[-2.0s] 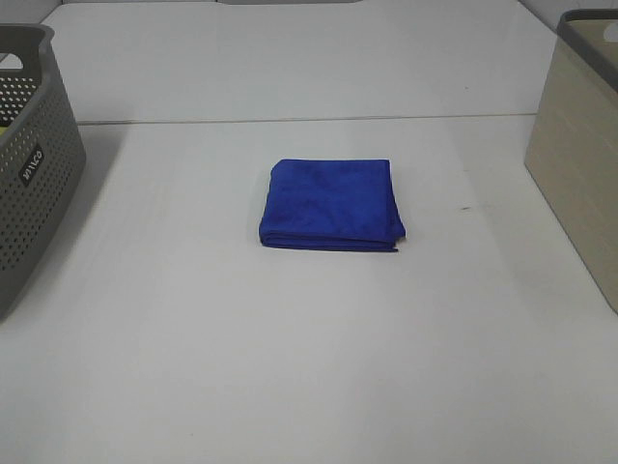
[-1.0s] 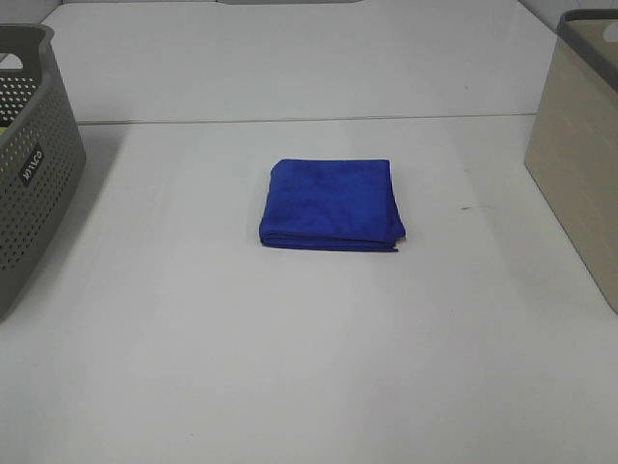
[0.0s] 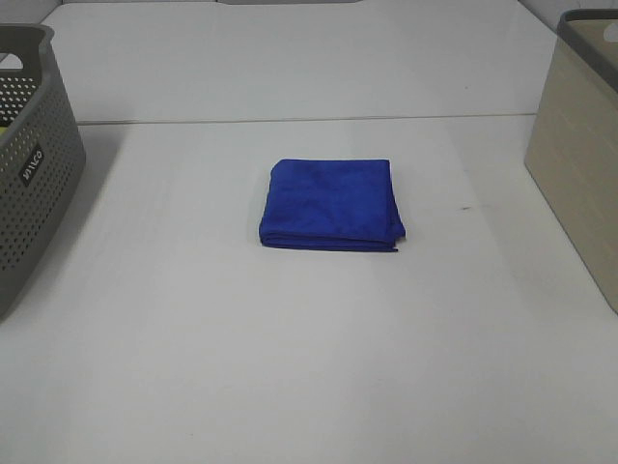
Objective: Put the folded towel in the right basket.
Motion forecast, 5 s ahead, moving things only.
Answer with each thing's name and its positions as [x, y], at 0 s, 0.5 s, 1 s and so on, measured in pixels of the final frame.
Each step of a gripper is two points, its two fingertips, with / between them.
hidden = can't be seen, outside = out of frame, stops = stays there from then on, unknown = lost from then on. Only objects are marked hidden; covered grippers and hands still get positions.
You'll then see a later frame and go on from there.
folded blue towel: [331, 206] [331, 206] [331, 206] [331, 206] [331, 206] [331, 206] [331, 206] [331, 206] [331, 206] [328, 206] [283, 208]
black robot gripper: outside outside outside outside outside outside outside outside [366, 188]/[429, 210] [358, 187]/[416, 209] [308, 208]/[324, 215]

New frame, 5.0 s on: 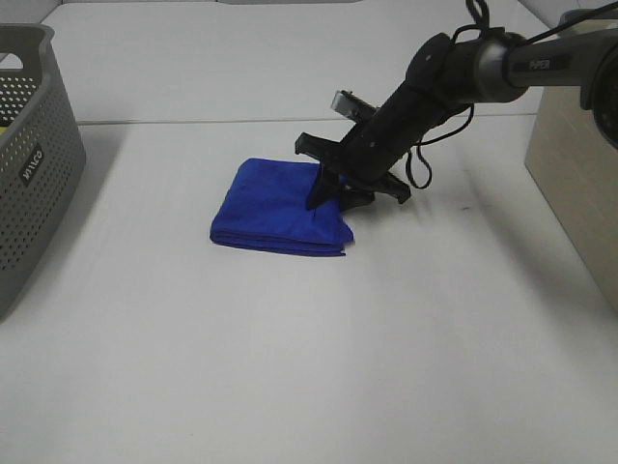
folded blue towel: [283, 208] [299, 180] [406, 43] [599, 14] hidden hidden hidden hidden hidden hidden hidden

